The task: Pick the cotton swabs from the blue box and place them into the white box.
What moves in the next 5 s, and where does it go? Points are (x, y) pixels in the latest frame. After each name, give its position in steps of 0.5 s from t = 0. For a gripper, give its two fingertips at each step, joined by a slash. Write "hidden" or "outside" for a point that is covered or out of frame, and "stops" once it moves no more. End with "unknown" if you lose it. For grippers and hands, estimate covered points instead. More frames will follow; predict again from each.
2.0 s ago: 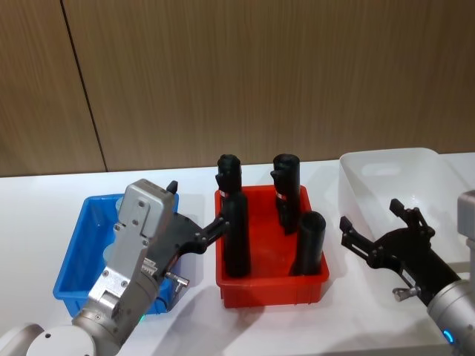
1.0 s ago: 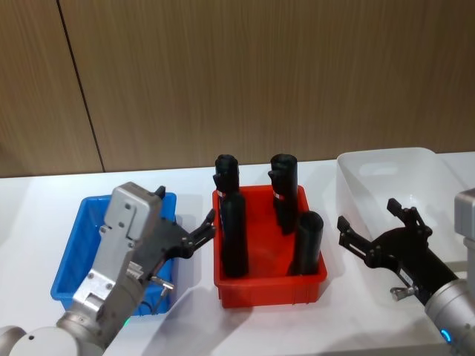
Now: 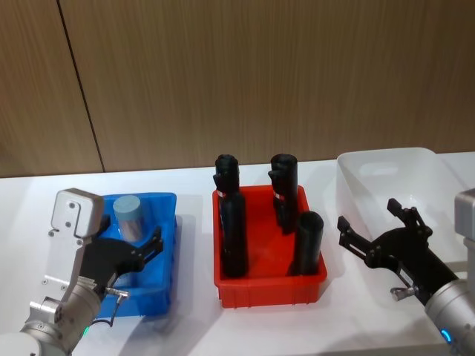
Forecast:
cotton swab jar with blue lid: (120, 265) (120, 265) (120, 265) (120, 265) (120, 265) (122, 261) (130, 241) (152, 217) (176, 205) (207, 210) (242, 224)
robot's left gripper: (107, 220)/(155, 232) (96, 234)/(143, 241) (93, 241)/(138, 246) (96, 247)/(139, 251) (103, 248)/(141, 252) (106, 249)/(134, 252) (111, 228)/(140, 232) (136, 195)/(164, 205) (167, 180)/(193, 195) (200, 182)/(223, 201) (236, 193)/(255, 215)

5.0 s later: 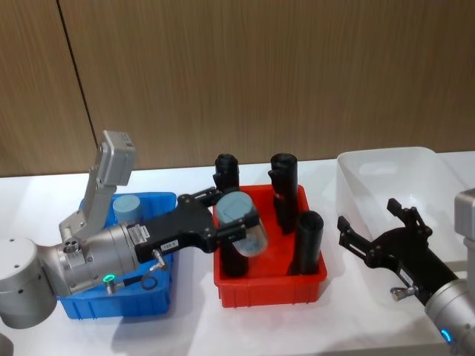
cotton swab jar with blue lid: (242, 224) (258, 237) (265, 243) (266, 245) (268, 247) (268, 247) (268, 247) (268, 247) (266, 248) (263, 249) (259, 251)
robot's left gripper: (236, 193)/(255, 215) (258, 206)/(274, 230) (265, 212)/(279, 236) (267, 214)/(281, 238) stops
robot's right gripper: (341, 218)/(388, 201) (341, 218)/(388, 201) (341, 218)/(389, 201) (333, 223)/(378, 202) (321, 239)/(359, 211) (309, 259)/(340, 224) (286, 270)/(312, 230) (266, 275)/(290, 233) (252, 274)/(276, 231) (247, 268)/(264, 237) (246, 269)/(261, 239)

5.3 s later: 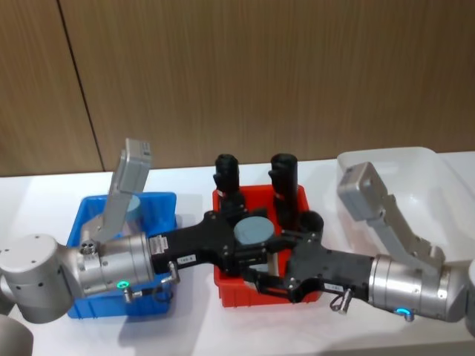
cotton swab jar with blue lid: (257, 252) (260, 251) (291, 238) (329, 222) (369, 199) (400, 184) (430, 242) (433, 259) stops
robot's left gripper: (267, 213)/(283, 241) (263, 209)/(284, 246) (263, 209)/(284, 246) (263, 209)/(284, 246) (263, 209)/(284, 246) (263, 209)/(284, 246) (263, 209)/(284, 246) (263, 209)/(284, 246) (256, 209)/(282, 243) (243, 206)/(275, 238) (227, 202)/(264, 232)
robot's right gripper: (243, 270)/(258, 240) (247, 268)/(263, 238) (276, 252)/(293, 225) (313, 233)/(332, 211) (352, 206)/(374, 189) (384, 188)/(408, 176) (391, 189)/(427, 174) (391, 188)/(429, 172) (374, 197)/(414, 180) (355, 209)/(397, 191) (343, 216)/(389, 198)

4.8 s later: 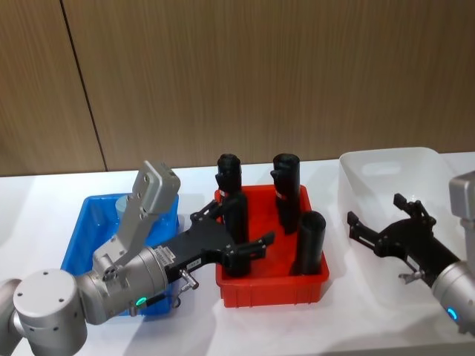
black folded umbrella: (307, 245) (307, 245) (307, 245) (307, 245) (307, 245) (307, 245) (307, 245) (307, 245) (307, 245) (304, 245) (309, 223)
robot's left gripper: (233, 204)/(268, 235) (216, 199)/(256, 227) (196, 193)/(240, 219) (175, 187)/(223, 210) (171, 186)/(219, 208) stops
robot's right gripper: (347, 214)/(391, 196) (341, 218)/(388, 201) (341, 218)/(388, 201) (341, 218)/(388, 201) (340, 219)/(387, 202) (328, 232)/(371, 213) (312, 243)/(351, 223) (295, 247)/(331, 225) (286, 237)/(321, 215) (286, 227)/(308, 213) (287, 219)/(302, 210)

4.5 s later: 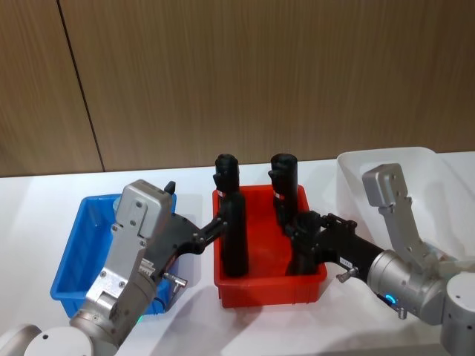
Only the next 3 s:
black folded umbrella: (304, 245) (309, 223) (313, 201) (336, 192) (363, 186) (391, 180) (403, 204)
robot's right gripper: (286, 227)/(308, 213) (287, 219)/(302, 210) (299, 174)/(313, 167) (340, 125)/(356, 118) (376, 117)/(392, 111) (389, 133)/(407, 127) (384, 140)/(420, 130)

